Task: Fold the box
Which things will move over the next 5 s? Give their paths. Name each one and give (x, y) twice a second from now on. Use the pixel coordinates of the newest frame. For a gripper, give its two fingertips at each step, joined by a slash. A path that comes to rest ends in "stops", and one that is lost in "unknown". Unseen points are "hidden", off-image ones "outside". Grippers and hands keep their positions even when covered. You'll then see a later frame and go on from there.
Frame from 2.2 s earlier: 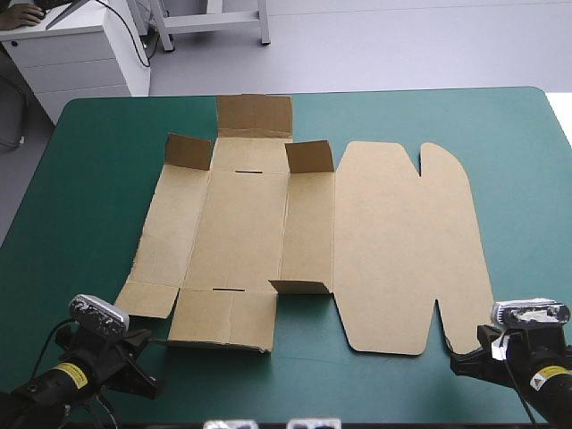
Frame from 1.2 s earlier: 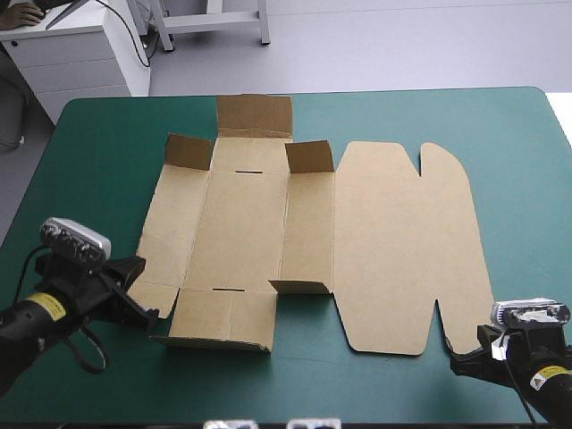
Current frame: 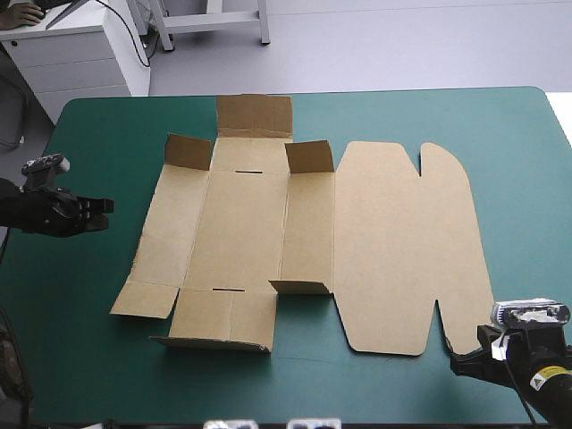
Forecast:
brown cardboard box: (311, 235) (311, 235) (311, 235) (311, 235) (312, 234) (312, 234) (307, 238) (305, 251) (321, 272) (336, 284) (350, 288)
left gripper: (108, 223)/(113, 206) (106, 243)/(100, 219) (126, 240)/(113, 233) (147, 236)/(128, 246) (174, 233)/(153, 244) (184, 234)/(168, 243) (177, 227)/(172, 231) (189, 210)/(185, 210) (243, 204)/(237, 200) (281, 198)/(277, 190) (306, 192)/(305, 182)

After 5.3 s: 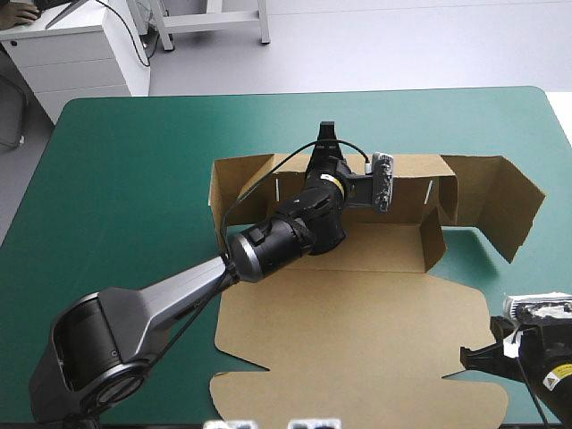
right gripper: (461, 359)/(491, 324) (475, 267)/(509, 239) (449, 159)/(465, 152) (439, 135)/(444, 133) (454, 152)/(475, 163) (465, 167)/(484, 178) (475, 182)/(494, 192) (478, 200)/(496, 210) (477, 212)/(493, 221) (475, 219)/(486, 229) (477, 226)/(484, 236)

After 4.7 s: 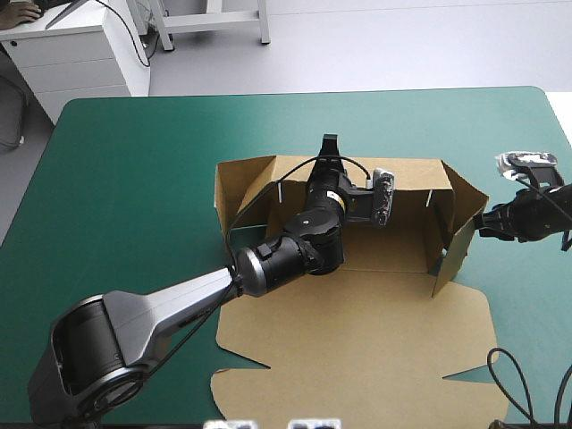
right gripper: (475, 223)/(482, 233) (478, 228)/(486, 239) (466, 253)/(471, 262) (466, 263)/(475, 272) (474, 243)/(480, 250) (473, 232)/(479, 237) (475, 231)/(480, 235) (473, 234)/(479, 238) (469, 242)/(475, 247) (465, 250)/(471, 257) (465, 258)/(472, 264)

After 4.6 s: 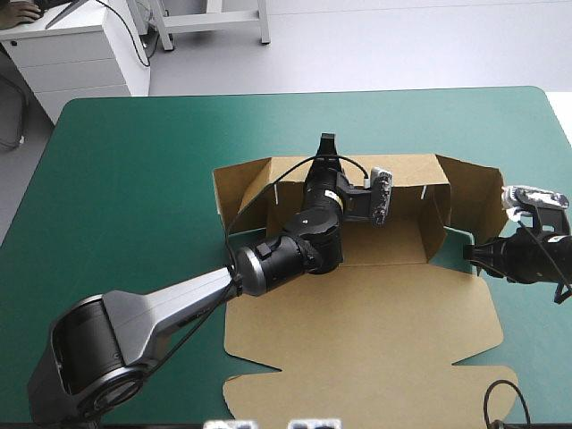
right gripper: (464, 253)/(470, 260) (466, 260)/(472, 265) (475, 255)/(478, 259) (483, 225)/(486, 230) (487, 161)/(496, 169) (462, 142)/(473, 154) (450, 164)/(462, 175) (445, 193)/(457, 202) (441, 204)/(452, 209) (439, 223)/(445, 229) (438, 237)/(442, 247)

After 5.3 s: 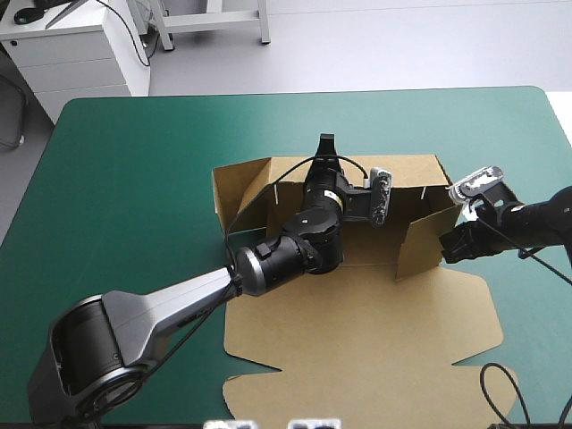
brown cardboard box: (357, 293) (357, 293) (357, 291) (358, 290) (365, 289) (370, 287) (373, 286) (374, 286) (371, 286) (358, 283) (341, 278)
left gripper: (322, 196)/(322, 184) (322, 196)/(322, 184) (324, 193)/(324, 181) (324, 192)/(324, 181) (324, 192)/(324, 181) (332, 204)/(336, 181) (344, 223)/(355, 182) (348, 259)/(361, 179) (302, 214)/(247, 117) (243, 180)/(176, 108) (180, 169)/(156, 140)
right gripper: (440, 240)/(443, 255) (433, 232)/(441, 251) (430, 227)/(439, 247) (421, 215)/(431, 232) (427, 204)/(431, 224) (426, 203)/(431, 214) (422, 208)/(432, 202) (421, 210)/(433, 198) (420, 207)/(432, 197) (413, 197)/(427, 194) (404, 181)/(419, 190)

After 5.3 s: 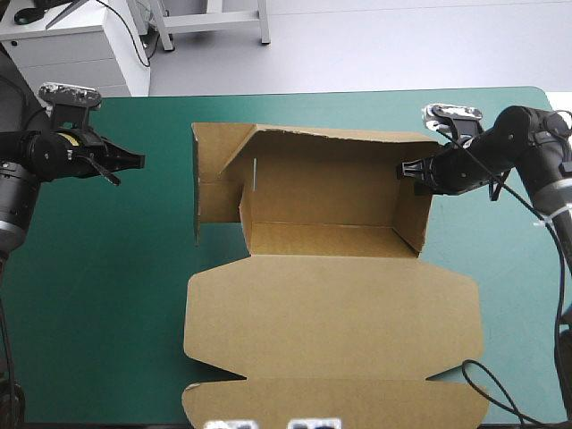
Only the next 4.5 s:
brown cardboard box: (331, 275) (330, 276) (329, 276) (329, 276) (329, 275) (332, 270) (336, 254) (340, 229) (336, 218) (311, 200)
left gripper: (144, 164)/(144, 159) (146, 171)/(146, 166) (148, 178)/(148, 172) (148, 182)/(149, 177) (148, 185)/(149, 180) (143, 175)/(144, 170) (145, 161)/(144, 155) (160, 149)/(159, 143) (177, 148)/(176, 142) (182, 142)/(181, 137)
right gripper: (399, 172)/(415, 188) (387, 161)/(404, 175) (376, 150)/(394, 162) (372, 155)/(387, 165) (372, 171)/(383, 179) (376, 163)/(388, 169) (385, 146)/(399, 151) (404, 122)/(418, 127) (410, 113)/(424, 117) (388, 106)/(402, 112)

